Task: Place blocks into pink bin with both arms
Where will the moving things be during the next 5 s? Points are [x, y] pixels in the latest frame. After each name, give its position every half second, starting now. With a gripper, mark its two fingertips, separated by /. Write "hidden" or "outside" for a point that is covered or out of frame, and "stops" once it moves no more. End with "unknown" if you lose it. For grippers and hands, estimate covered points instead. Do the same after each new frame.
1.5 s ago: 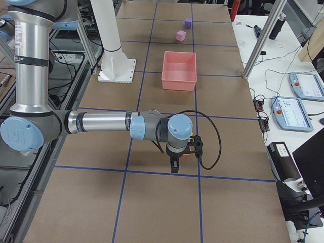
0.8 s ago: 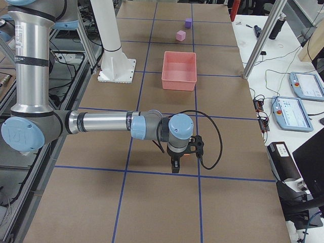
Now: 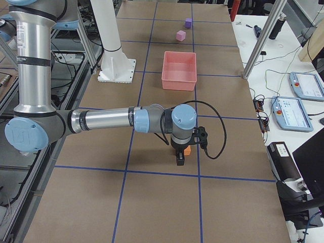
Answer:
robot's left gripper: outside outside/[182, 4] [182, 13]/[183, 16] [181, 20]/[182, 24] [182, 26]/[180, 31] [184, 29]/[179, 34] [184, 30]/[179, 35] [184, 31]/[179, 36] [183, 34]/[181, 37] [184, 27]/[181, 30] [188, 23]/[187, 26]
robot's right gripper: [177, 144]/[179, 162] [184, 136]/[187, 153] [184, 132]/[187, 149] [184, 131]/[186, 148] [184, 131]/[186, 147] [184, 131]/[186, 147] [184, 131]/[186, 147] [184, 131]/[186, 147] [185, 129]/[188, 145] [189, 122]/[193, 137] [187, 116]/[193, 130]

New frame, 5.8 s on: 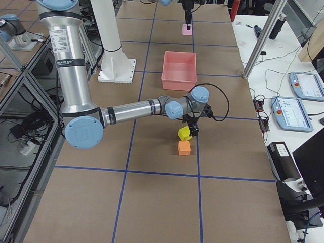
pink block: [187, 30] [185, 37] [182, 44] [181, 57] [179, 72] [180, 72] stops
yellow block: [185, 134] [185, 134] [185, 134] [185, 133] [185, 131] [190, 113] [195, 96] [200, 78] [196, 73] [191, 68] [186, 64]
robot's left gripper: [188, 28]/[189, 30] [184, 36]/[185, 38] [183, 42]/[184, 44] [180, 51]/[181, 53] [180, 53]/[181, 56] [185, 48]/[186, 52] [194, 35]/[193, 41] [200, 14]/[197, 20] [197, 5]/[194, 9] [194, 4]/[191, 9] [193, 6]/[192, 11]
robot's right gripper: [184, 123]/[191, 135] [184, 124]/[191, 136] [183, 126]/[190, 138] [182, 126]/[188, 137] [184, 127]/[188, 134] [189, 121]/[194, 128] [199, 100]/[201, 108] [201, 74]/[201, 82] [197, 65]/[197, 72] [193, 60]/[192, 66] [187, 60]/[186, 66]

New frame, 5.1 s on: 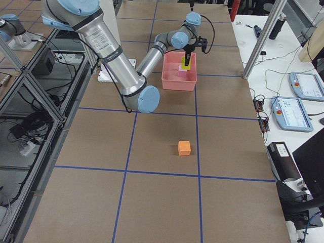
purple block: hidden hidden hidden hidden hidden hidden [197, 9] [195, 16] [191, 28] [188, 40] [186, 46]
yellow block: [186, 63] [183, 64] [181, 65] [178, 65] [177, 68] [179, 73] [180, 78] stops
robot's left gripper: [192, 7]/[192, 11] [191, 15]/[191, 19] [188, 18]/[188, 22] [187, 20]/[187, 24] [187, 21]/[187, 25] [190, 20]/[190, 22] [194, 10]/[195, 12] [193, 18]/[195, 20] [187, 33]/[190, 35] [185, 41]/[187, 43] [182, 46]/[185, 48]
robot's right gripper: [186, 60]/[185, 66] [183, 61]/[183, 67] [181, 62]/[181, 68] [178, 63]/[178, 68] [178, 58]/[177, 67] [183, 55]/[182, 65] [190, 69]/[191, 80] [187, 97]/[192, 109] [183, 122]/[188, 135] [184, 135]/[189, 149] [182, 137]/[186, 150]

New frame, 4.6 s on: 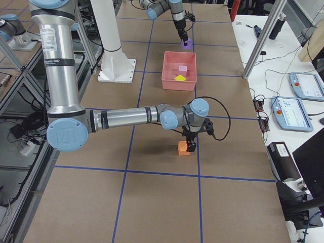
purple block: [187, 44] [185, 46] [184, 47] [182, 52] [180, 58] [178, 64] stops
orange block: [184, 148] [184, 148] [184, 148] [187, 146] [190, 143] [193, 140] [194, 108] [194, 74] [186, 67] [181, 63] [179, 61]
robot's left gripper: [184, 43]/[186, 45] [182, 46]/[184, 48] [182, 47]/[184, 49] [179, 49]/[181, 52] [178, 47]/[181, 51] [179, 41]/[181, 46] [183, 34]/[184, 40] [187, 23]/[185, 29] [188, 16]/[185, 23] stops
robot's right gripper: [184, 136]/[188, 150] [182, 137]/[186, 150] [182, 138]/[187, 152] [182, 141]/[186, 154] [185, 141]/[188, 150] [198, 124]/[201, 133] [204, 90]/[206, 99] [195, 69]/[196, 76] [184, 63]/[184, 69] [179, 59]/[178, 65] [180, 54]/[179, 62]

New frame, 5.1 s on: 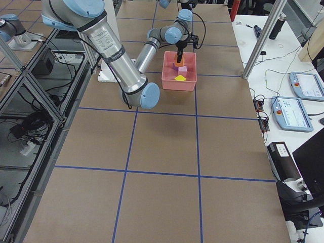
orange block: [179, 61] [174, 69] [170, 74] stops
robot's left gripper: [189, 18]/[186, 23] [191, 14]/[188, 19] [194, 4]/[190, 9] outside/[189, 2] outside/[184, 2] outside stops
robot's right gripper: [180, 53]/[179, 62] [188, 58]/[187, 68] [196, 85]/[200, 96] [188, 119]/[195, 134] [183, 136]/[189, 152] [180, 146]/[185, 163] [180, 152]/[185, 169] [183, 158]/[187, 175] [187, 152]/[191, 170] [187, 146]/[192, 164] [185, 146]/[189, 164]

